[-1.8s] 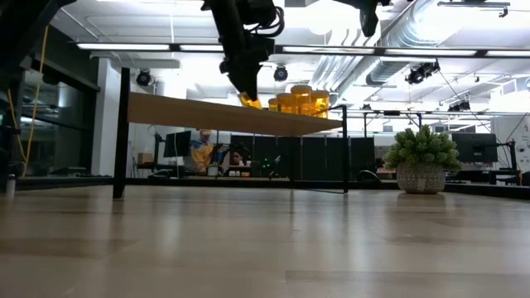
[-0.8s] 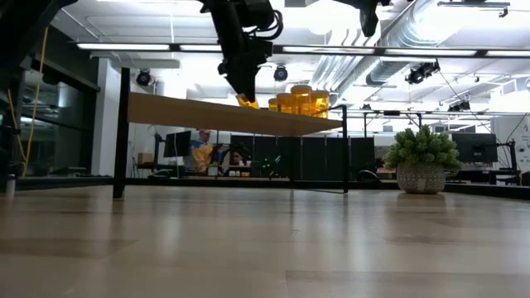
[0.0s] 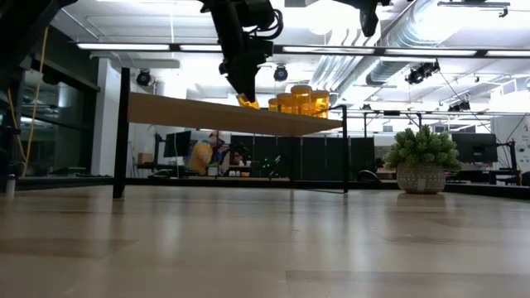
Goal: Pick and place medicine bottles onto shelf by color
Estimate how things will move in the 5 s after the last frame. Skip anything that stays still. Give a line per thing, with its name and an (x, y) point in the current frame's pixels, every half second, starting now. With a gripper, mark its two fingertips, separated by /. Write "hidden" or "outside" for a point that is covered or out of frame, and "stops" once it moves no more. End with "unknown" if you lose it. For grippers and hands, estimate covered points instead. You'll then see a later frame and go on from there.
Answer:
robot's left gripper: (244, 98)/(250, 99) (245, 98)/(252, 99) (239, 92)/(247, 93) (232, 32)/(243, 14) (190, 2)/outside outside outside outside outside outside outside

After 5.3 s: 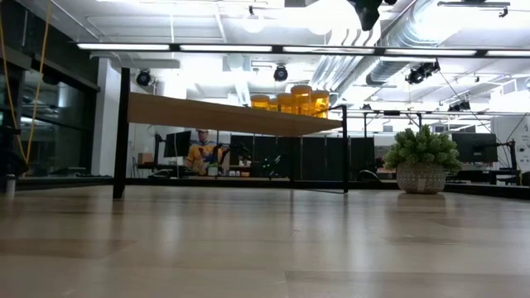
amber medicine bottle: hidden hidden hidden (200, 47) (232, 70) (265, 93) (271, 100) stops
robot's left gripper: outside outside outside (206, 46)/(205, 38) (258, 81)/(265, 79) (269, 94)/(277, 94) (269, 96)/(277, 96) (267, 97)/(276, 97) (266, 97)/(278, 96) (263, 73)/(274, 70) (250, 3)/outside
robot's right gripper: outside outside outside outside (330, 6)/(330, 6) stops

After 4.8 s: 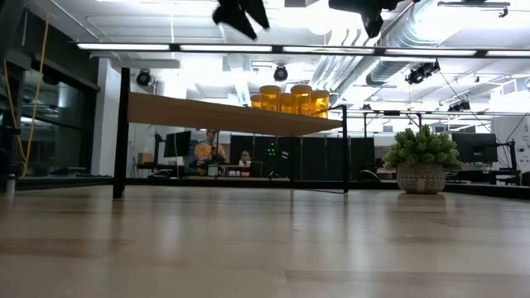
robot's left gripper: (254, 39)/(266, 31) outside outside outside outside outside outside outside outside outside outside
robot's right gripper: (330, 6)/(330, 6) (330, 6)/(330, 6) (331, 9)/(331, 9) (334, 17)/(334, 17) (336, 21)/(336, 21) (337, 18)/(337, 18) outside outside outside outside outside

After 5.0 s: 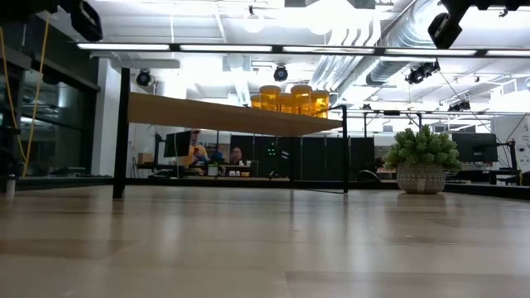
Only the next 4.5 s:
robot's left gripper: outside (123, 9)/(123, 9) (132, 64)/(132, 63) stops
robot's right gripper: outside outside outside outside outside (428, 59)/(428, 59) (432, 66)/(432, 66) stops

